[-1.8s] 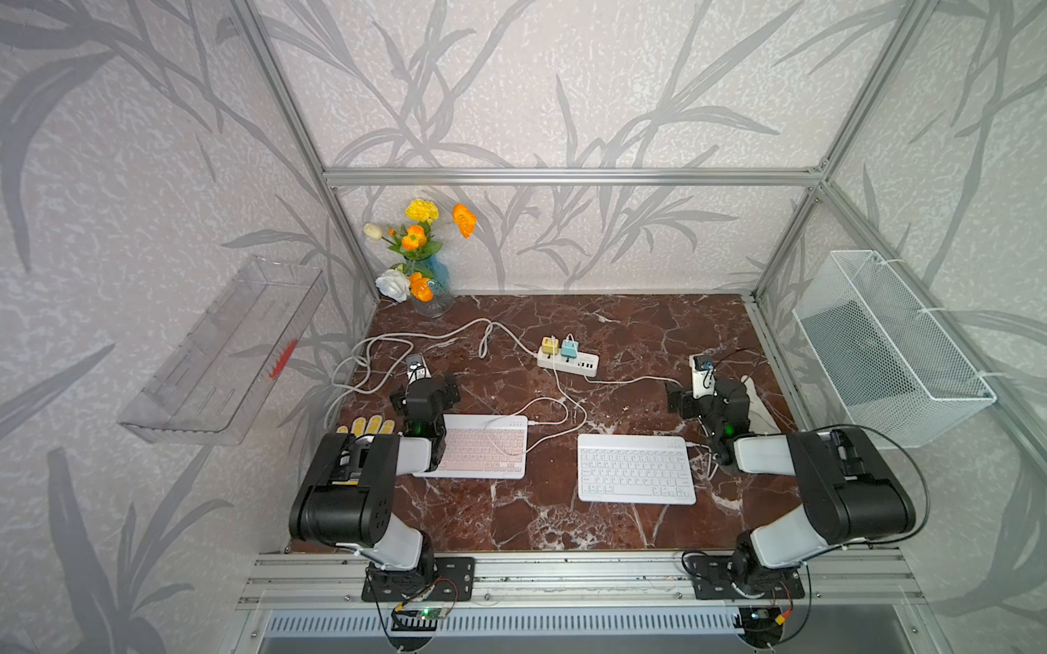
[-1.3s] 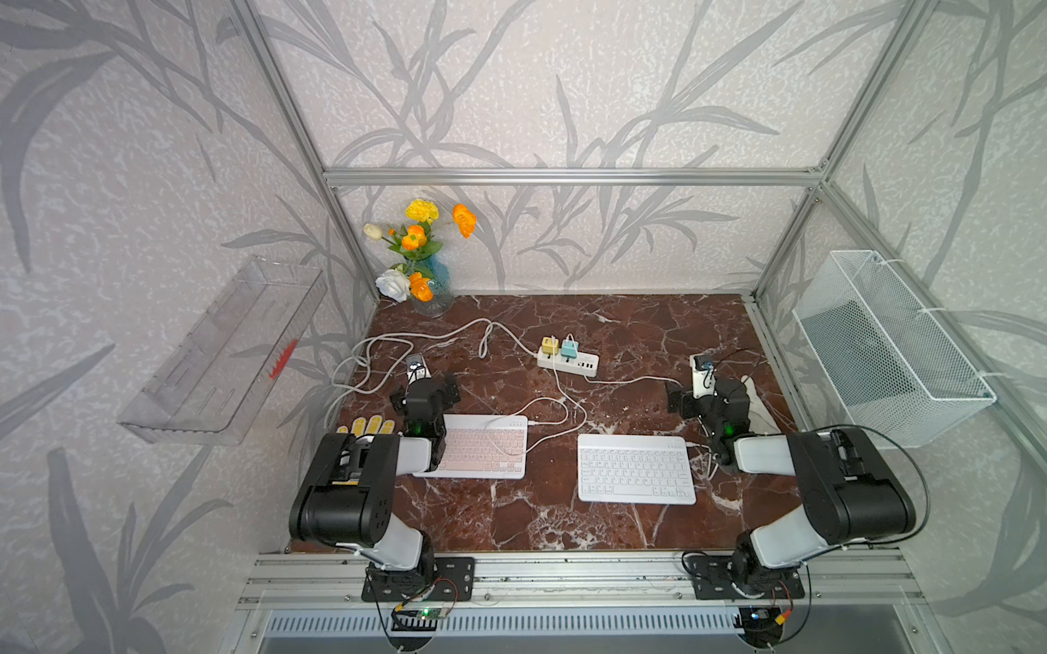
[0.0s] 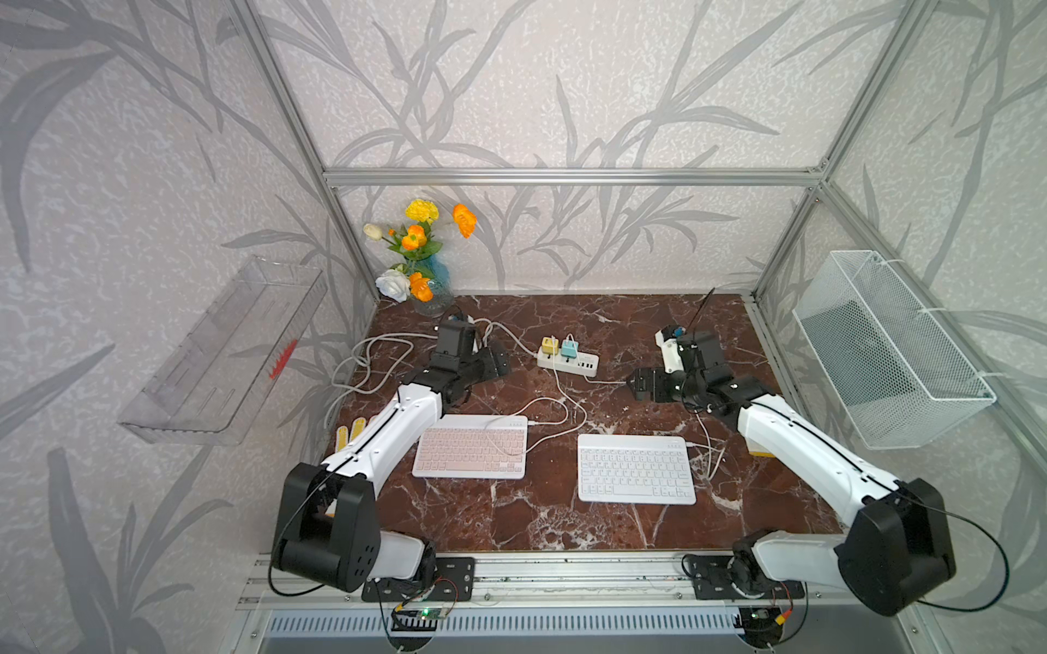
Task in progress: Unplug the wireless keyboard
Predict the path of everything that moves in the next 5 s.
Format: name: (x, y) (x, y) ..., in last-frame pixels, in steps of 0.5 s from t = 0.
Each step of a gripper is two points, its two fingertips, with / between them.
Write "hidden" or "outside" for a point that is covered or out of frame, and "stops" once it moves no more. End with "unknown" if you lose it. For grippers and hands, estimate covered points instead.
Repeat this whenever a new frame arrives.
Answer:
robot's left gripper: (472, 366)/(507, 355) (538, 403)/(573, 399) (571, 421)/(606, 421) (572, 425)/(608, 425) (576, 432)/(608, 434) (565, 438)/(598, 446) (590, 433)/(620, 450) (602, 435)/(629, 453) stops
robot's right gripper: (628, 380)/(665, 379) (655, 427)/(692, 448) (679, 441)/(708, 474) (653, 435)/(682, 464) (657, 437)/(688, 467) (665, 430)/(686, 454) (667, 442)/(679, 459) (675, 438)/(685, 456) (675, 440)/(683, 454) (671, 438)/(679, 455) (670, 443)/(672, 447)

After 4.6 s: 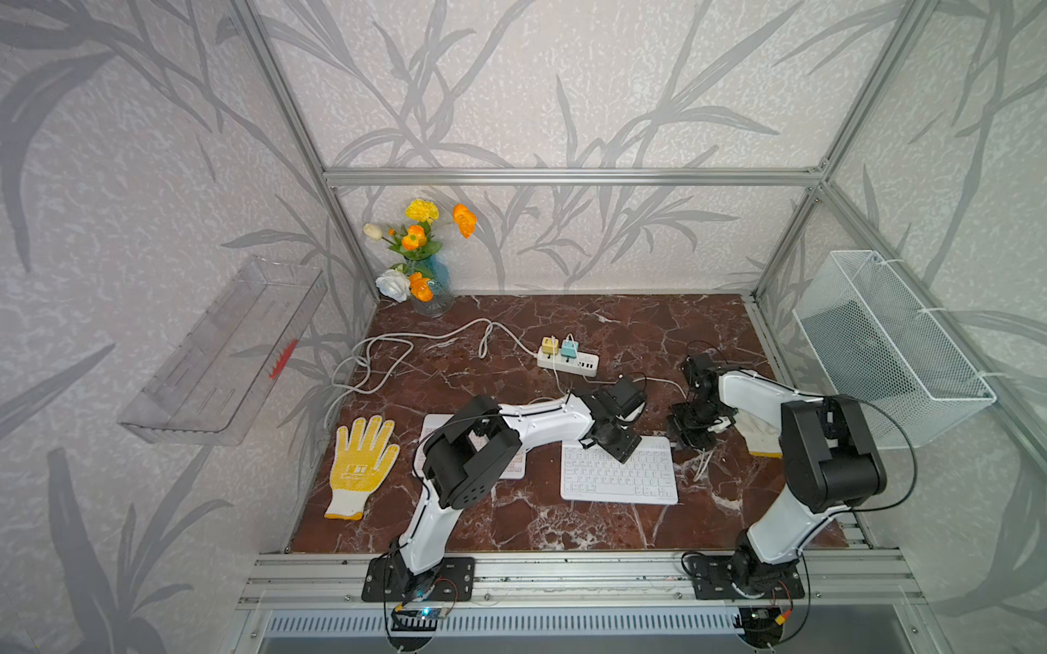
robot's left gripper: (609, 436)/(631, 453) (610, 435)/(629, 450) (611, 435)/(627, 446) (609, 434)/(625, 445) (606, 431)/(627, 446) (608, 442)/(634, 456) (619, 460)/(645, 484) (607, 462)/(630, 488) (605, 461)/(627, 482) (606, 455)/(628, 474) (606, 455)/(628, 474)
robot's right gripper: (670, 439)/(676, 453) (671, 442)/(672, 447) (672, 442)/(674, 446) (675, 442)/(676, 446) (680, 441)/(681, 445) (679, 440)/(681, 444) (678, 441)/(679, 445) (669, 428)/(670, 432) (670, 427)/(671, 430) (675, 432)/(677, 435) (676, 434)/(678, 438)

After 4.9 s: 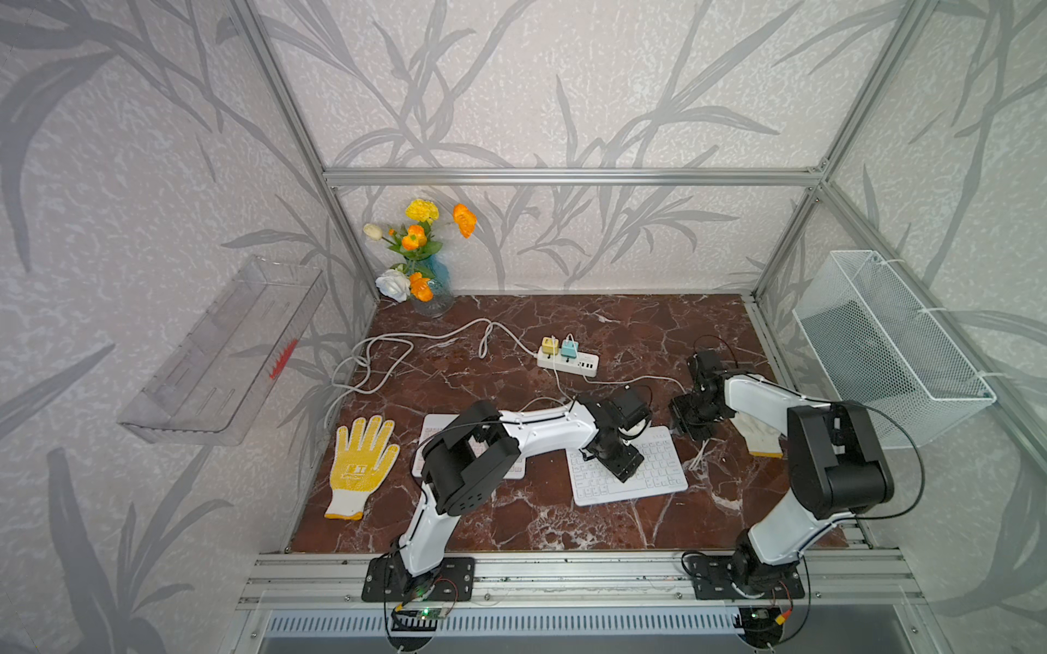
robot's left gripper: (606, 455)/(628, 474) (608, 454)/(630, 473) (608, 453)/(630, 472) (608, 453)/(630, 472) (608, 453)/(630, 472) (608, 453)/(630, 472) (608, 453)/(630, 471) (608, 453)/(630, 471) (603, 449)/(629, 468) (589, 405)/(619, 417) (525, 370)/(555, 367)
robot's right gripper: (675, 434)/(677, 437) (687, 434)/(688, 436) (687, 435)/(692, 442) (679, 433)/(687, 446) (680, 440)/(682, 447) (682, 439)/(683, 443) (681, 443)/(682, 447) (698, 432)/(700, 435) (686, 420)/(702, 438) (666, 399)/(690, 417) (623, 362)/(649, 362)

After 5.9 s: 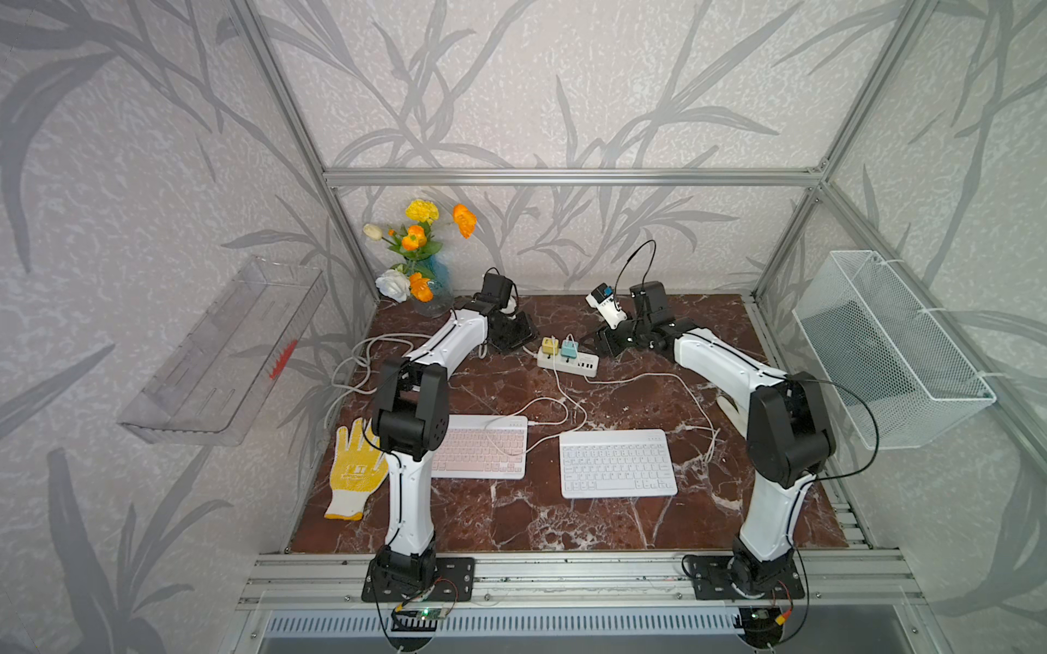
teal charger: (569, 348) (569, 348) (569, 348) (569, 348) (569, 350) (568, 352) (568, 351) (568, 350) (571, 332) (581, 345) (615, 340)
robot's left gripper: (524, 346)/(542, 337) (535, 348)/(551, 339) (536, 349)/(553, 340) (536, 357)/(552, 348) (545, 363)/(561, 354) (548, 370)/(562, 363) (549, 370)/(562, 364) (550, 370)/(563, 364) (550, 370)/(563, 364) (545, 373)/(563, 365) (535, 364)/(559, 355)
robot's right gripper: (582, 340)/(596, 329) (581, 344)/(594, 332) (567, 350)/(578, 337) (563, 353)/(574, 339) (564, 357)/(570, 347) (564, 357)/(568, 350) (564, 355)/(569, 348) (563, 359)/(569, 351) (565, 341)/(571, 335) (578, 355)/(584, 348) (611, 348)/(618, 342)

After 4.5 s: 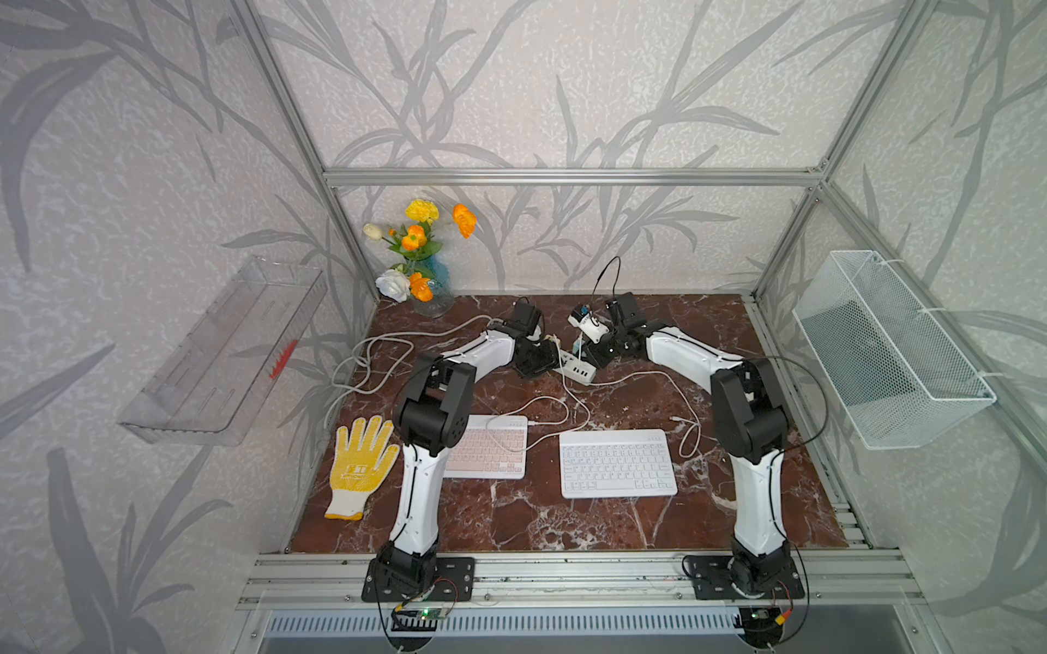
teal charger: (581, 345) (615, 340) (622, 358) (625, 363) (624, 374) (623, 375) stops
robot's left gripper: (545, 373)/(563, 365) (535, 364)/(559, 355) (565, 341)/(591, 337) (598, 350)/(618, 353) (619, 353)/(635, 356) (609, 349)/(624, 350) (622, 368)/(634, 373) stops
robot's right gripper: (578, 355)/(584, 348) (611, 348)/(618, 342) (617, 366)/(624, 361) (619, 374)/(621, 367) (621, 383)/(623, 376) (621, 385)/(622, 378) (620, 383)/(621, 377) (622, 382)/(622, 376) (618, 387)/(618, 381) stops

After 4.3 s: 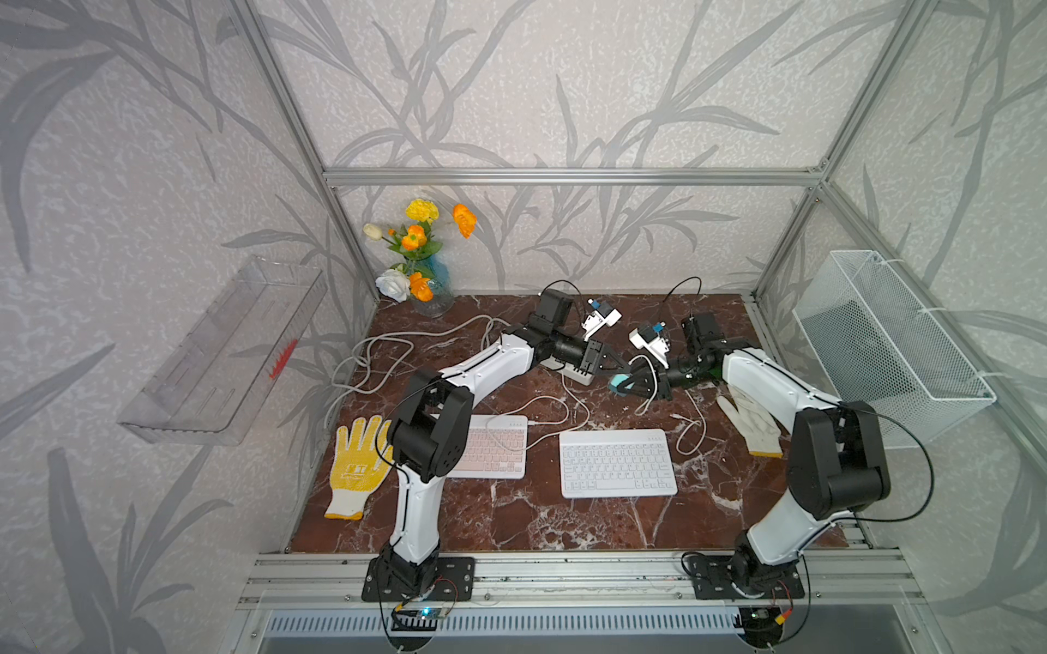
robot's left gripper: (627, 370)/(631, 370) (628, 371)/(630, 372) (629, 363)/(631, 364) (640, 369)/(640, 369) (607, 364)/(613, 365) (615, 368)/(620, 369) stops

